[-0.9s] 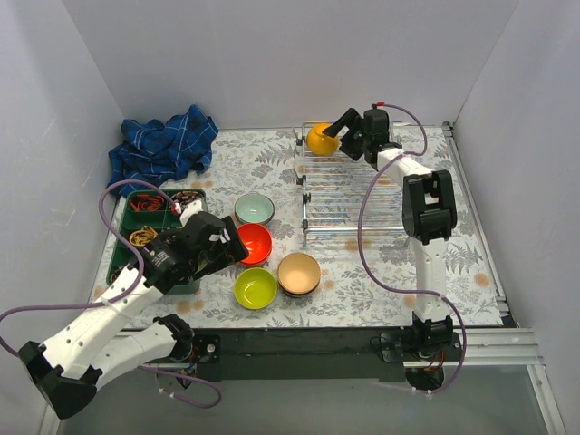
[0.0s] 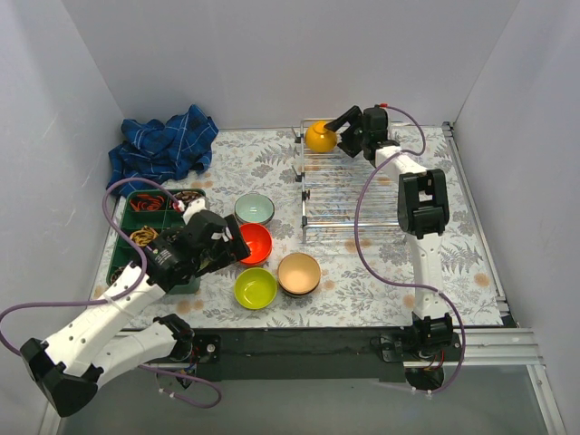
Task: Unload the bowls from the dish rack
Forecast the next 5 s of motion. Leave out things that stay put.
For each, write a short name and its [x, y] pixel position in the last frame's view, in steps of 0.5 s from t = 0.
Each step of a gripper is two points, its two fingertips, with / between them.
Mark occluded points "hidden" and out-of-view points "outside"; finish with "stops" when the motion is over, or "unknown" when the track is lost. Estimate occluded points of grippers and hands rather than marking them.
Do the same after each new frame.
orange-yellow bowl: [320, 137] [319, 135] [327, 141] [333, 148] [343, 152] [342, 153] [343, 154] [349, 152] [312, 215] [294, 250] [284, 259]
robot's left gripper: [216, 262]/[248, 249] [212, 266]/[243, 252] [209, 269]/[240, 253] [211, 270]/[241, 253] [211, 270]/[241, 253] [212, 270]/[241, 253] [211, 270]/[241, 253] [219, 258]/[250, 245] [244, 236]/[276, 225] [267, 248]/[288, 243] [268, 257]/[270, 257]
robot's right gripper: [327, 127]/[339, 145] [332, 131]/[337, 138] [342, 143]/[345, 147] [349, 163]/[355, 168] [352, 157]/[370, 168] [351, 138]/[369, 153] [356, 161]/[357, 162] [363, 156]/[364, 157] [323, 212]/[325, 211] [309, 240]/[311, 238] [305, 243]/[307, 242]

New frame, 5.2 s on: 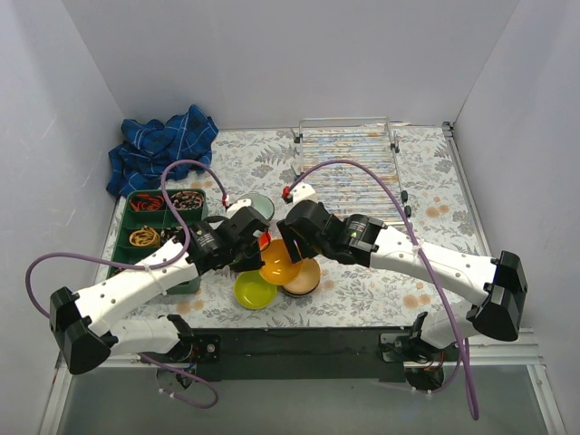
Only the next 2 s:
orange-yellow bowl: [279, 263] [261, 280] [254, 290] stops
robot's left gripper: [258, 264]/[260, 263] [232, 286]/[234, 285] [220, 289]/[252, 282] [201, 207]/[233, 191] [137, 227]/[169, 207]
robot's right gripper: [290, 248]/[313, 236] [311, 237]/[341, 228] [324, 228]/[356, 224] [369, 168]/[400, 174] [444, 187]/[483, 197]

